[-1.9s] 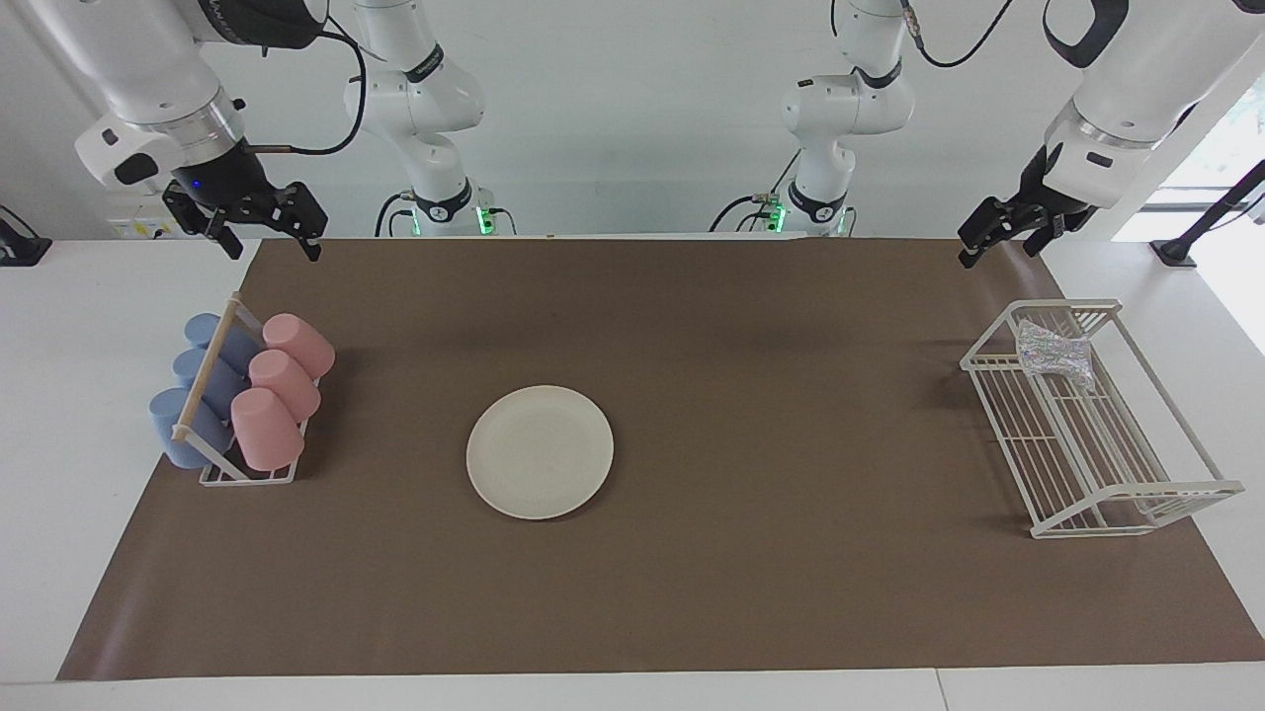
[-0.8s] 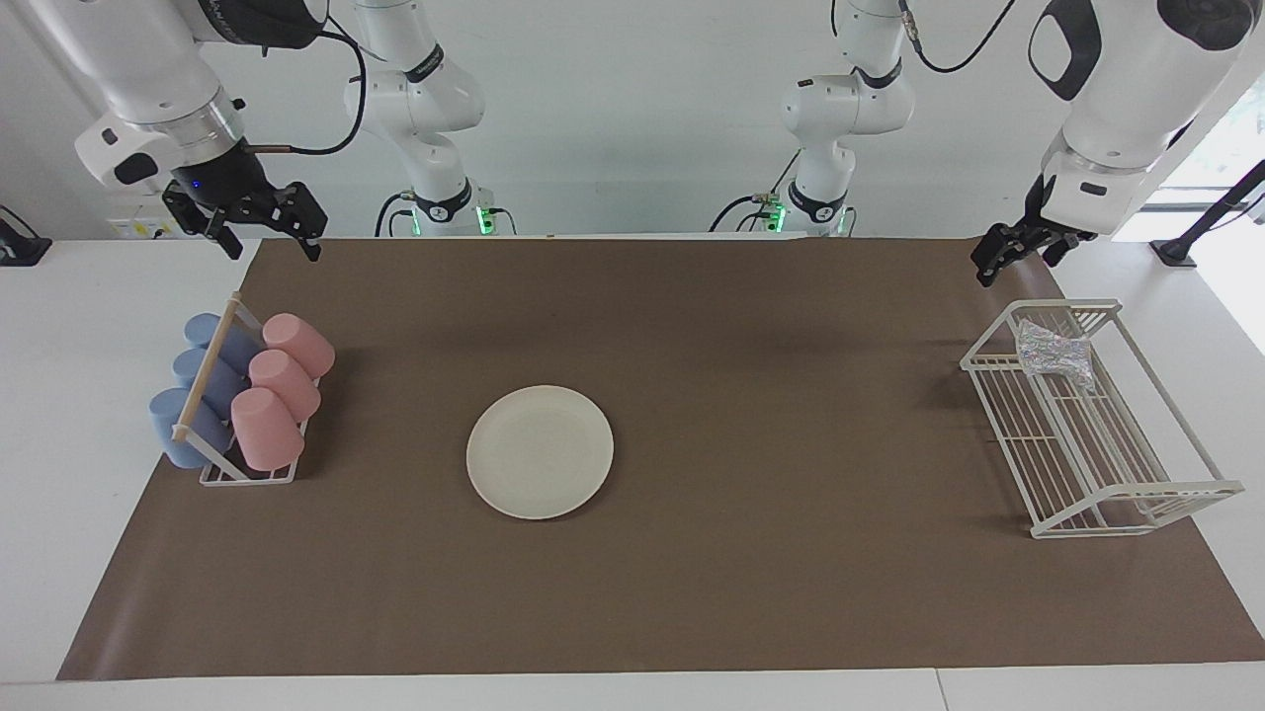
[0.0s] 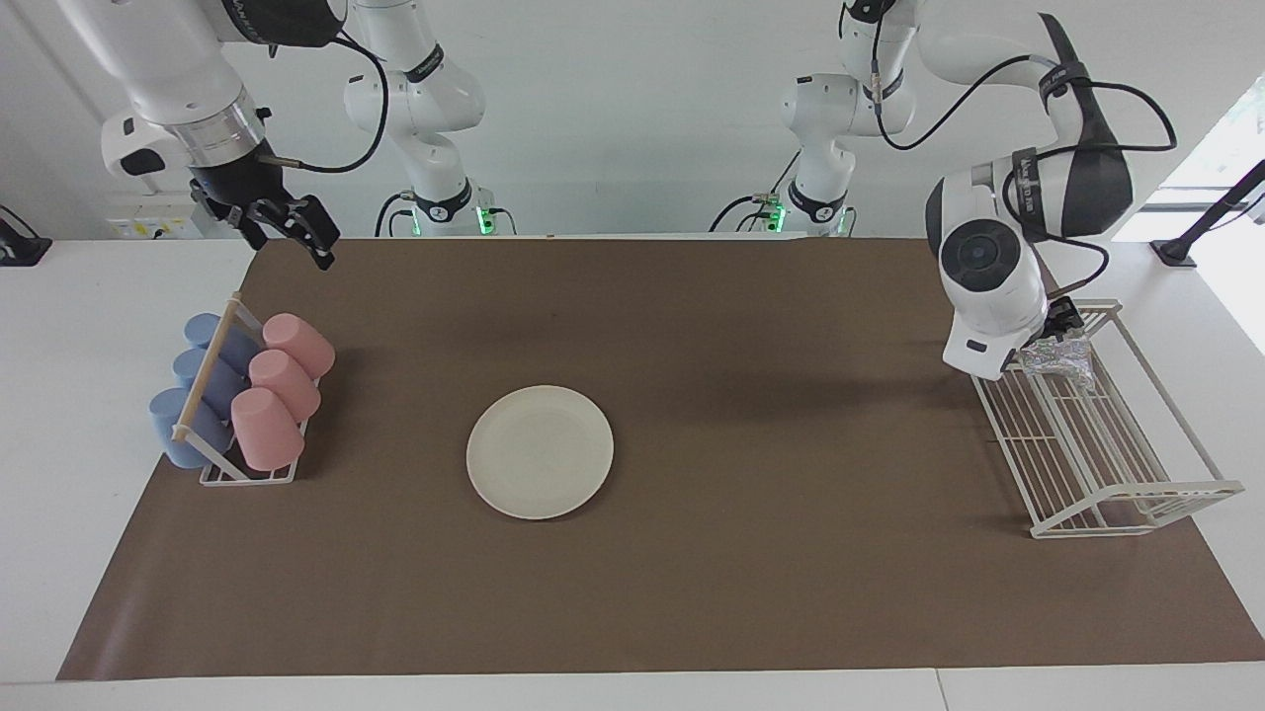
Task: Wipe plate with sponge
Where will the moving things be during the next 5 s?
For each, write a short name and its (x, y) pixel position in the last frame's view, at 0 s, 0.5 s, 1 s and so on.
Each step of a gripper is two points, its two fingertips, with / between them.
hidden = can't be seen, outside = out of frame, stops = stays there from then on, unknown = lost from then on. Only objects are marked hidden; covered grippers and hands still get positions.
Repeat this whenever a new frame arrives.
silver mesh sponge: (1056, 354) (1057, 355) (1061, 354) hidden (1017, 321) (939, 293) (857, 267) (796, 248) (734, 235) (707, 233) (699, 233)
robot's left gripper: (999, 364)/(1064, 343) (1011, 365)/(1067, 346) (1042, 357)/(1047, 355) (1064, 351)/(1067, 350) (1012, 298)/(1014, 297) (943, 270)/(945, 270) (890, 254)/(890, 254) (800, 228)/(801, 228) (760, 222)/(760, 223) (732, 221)/(731, 223) (726, 220)/(726, 222)
robot's right gripper: (283, 236)/(336, 265) (349, 217)/(370, 264) (358, 216)/(380, 263) (376, 211)/(389, 261) (388, 207)/(400, 258) (397, 215)/(409, 264) (418, 216)/(433, 263) (483, 212)/(492, 256) (505, 208)/(520, 250) (557, 186)/(570, 229) (648, 167)/(661, 208)

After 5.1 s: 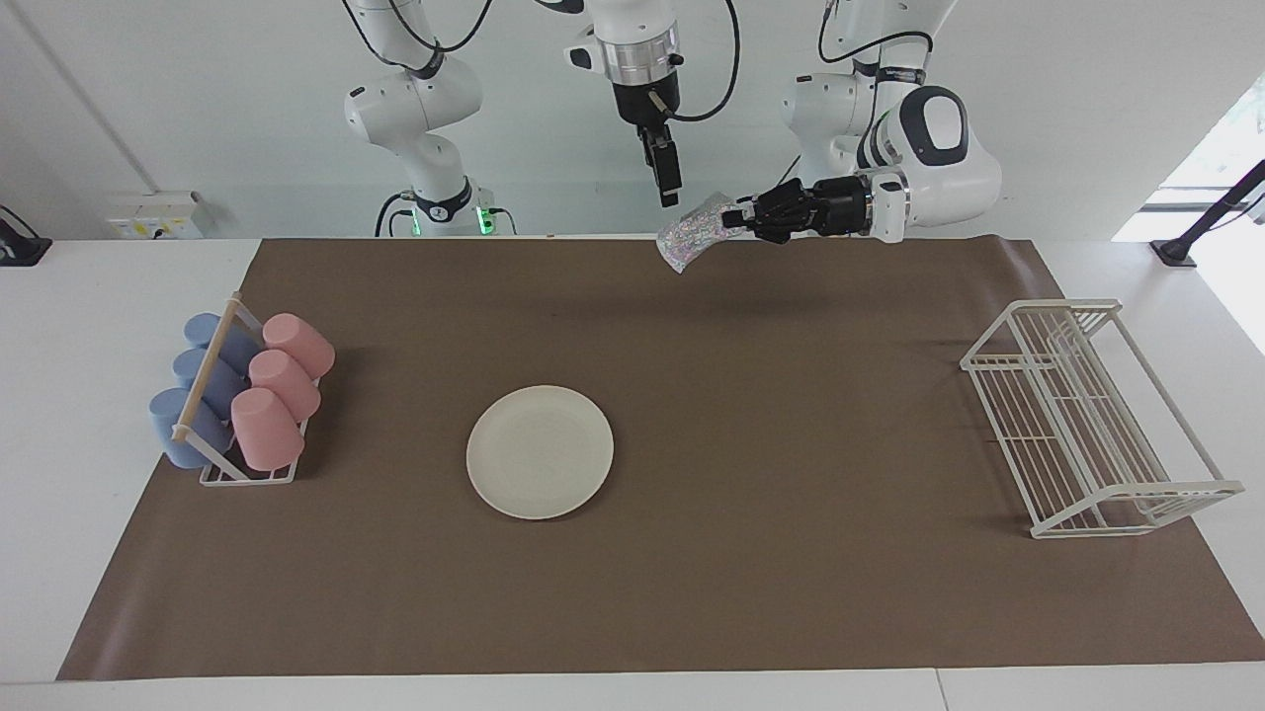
silver mesh sponge: (698, 233) (696, 233) (698, 232) (698, 230) (696, 229) (645, 273) (600, 359) (574, 400) (532, 434) (522, 442) (558, 425)
robot's left gripper: (726, 220)/(725, 222) (725, 220)/(725, 222) (726, 220)/(725, 221) (724, 218)/(724, 220) (725, 215)/(723, 223) (748, 206)/(746, 234) (779, 233)/(784, 258) (807, 258)/(827, 275) (823, 269)/(859, 281) (851, 278)/(894, 284) (855, 280)/(897, 284)
robot's right gripper: (656, 169)/(670, 209) (673, 199)/(687, 239) (679, 211)/(692, 246) (695, 232)/(697, 236) (693, 234)/(694, 236) (639, 272)/(641, 274) (586, 372)/(588, 374) (552, 415)/(553, 417) (524, 442)/(526, 444) (516, 445)/(518, 447) (557, 431)/(559, 432)

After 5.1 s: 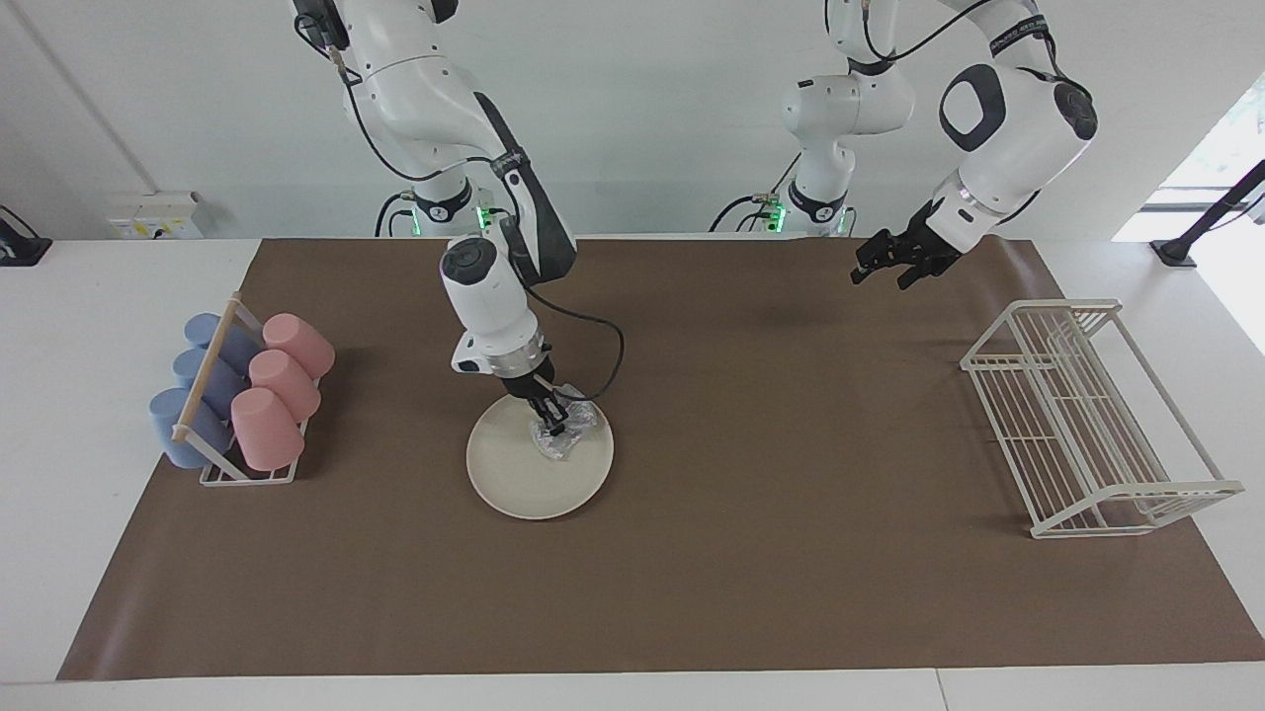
silver mesh sponge: (563, 423) (517, 442) (547, 425) (571, 405) (577, 358) (638, 236) (696, 219) (696, 223) (696, 223) (696, 223) (706, 228)
robot's left gripper: (855, 280)/(898, 285) (856, 281)/(898, 285) (857, 282)/(899, 286) (863, 284)/(905, 286) (857, 284)/(893, 286) (828, 255)/(837, 271) (788, 214)/(790, 236) (723, 202)/(736, 225) (715, 214)/(721, 223) (717, 219)/(718, 220) (732, 228)/(732, 229)
robot's right gripper: (555, 432)/(556, 434) (510, 448)/(511, 449) (566, 429)/(567, 431) (567, 424)/(569, 426) (569, 335)/(571, 338) (625, 233)/(626, 236) (689, 225)/(690, 228) (689, 229)/(690, 232) (689, 229)/(690, 231) (687, 226)/(690, 233) (581, 210)/(614, 247)

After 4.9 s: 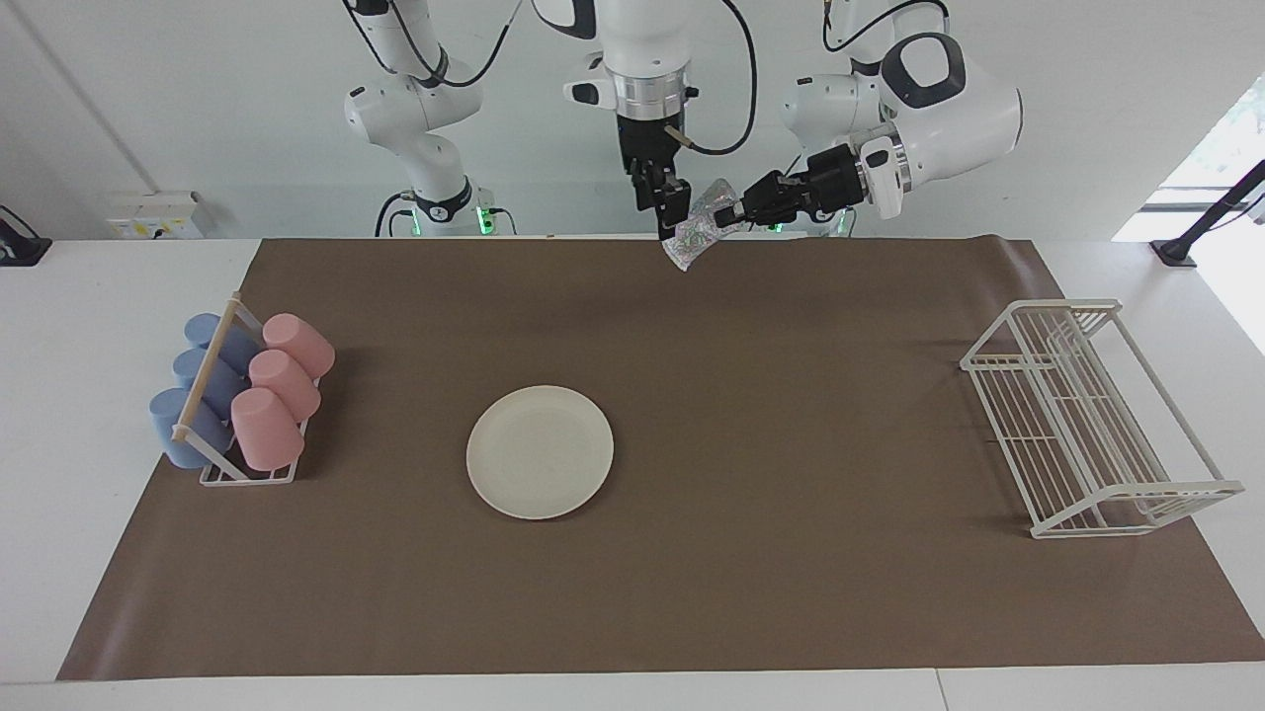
silver mesh sponge: (702, 225) (735, 246) (849, 280) (940, 280) (1022, 297) (1049, 345) (1059, 368) stops
robot's left gripper: (727, 224)/(727, 225) (788, 261)/(789, 262) (868, 276)/(870, 275) (952, 265)/(955, 263) (1035, 285)/(1038, 283) (1041, 353)/(1044, 352) (1047, 369)/(1049, 368) (1029, 382)/(1064, 361) (1020, 386)/(1077, 350) (1008, 367)/(1068, 325) (1026, 295)/(1081, 263)
robot's right gripper: (610, 212)/(637, 245) (404, 216)/(463, 243) (313, 229)/(387, 235) (275, 235)/(350, 233) (267, 235)/(342, 233) (252, 247)/(326, 247) stops

